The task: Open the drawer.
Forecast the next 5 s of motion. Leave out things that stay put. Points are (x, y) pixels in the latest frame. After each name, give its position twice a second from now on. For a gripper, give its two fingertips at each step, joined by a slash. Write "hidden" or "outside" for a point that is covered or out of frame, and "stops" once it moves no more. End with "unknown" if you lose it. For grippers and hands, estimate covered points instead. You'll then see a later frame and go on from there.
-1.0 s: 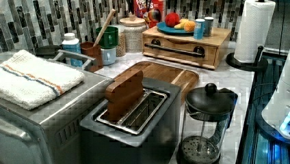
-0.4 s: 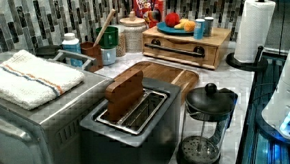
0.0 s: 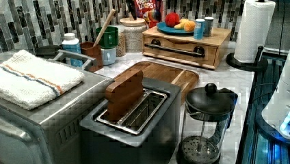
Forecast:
black robot gripper: (135, 19)/(152, 13) (142, 23)/(156, 18) (153, 28)/(165, 21) (165, 32)/(175, 25) (167, 38)/(177, 31) (164, 44)/(174, 36) (162, 49)/(172, 41) (161, 53)/(172, 46) (162, 58)/(173, 50) (162, 60)/(173, 51) (160, 62)/(172, 53)

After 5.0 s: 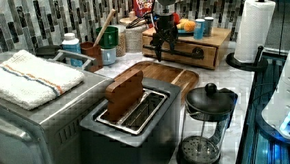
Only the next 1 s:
wooden drawer with black handle: (179, 51) (174, 56) (170, 60)
black robot gripper: (160, 62)/(172, 53) (147, 67)/(161, 59) (139, 72)/(153, 64)

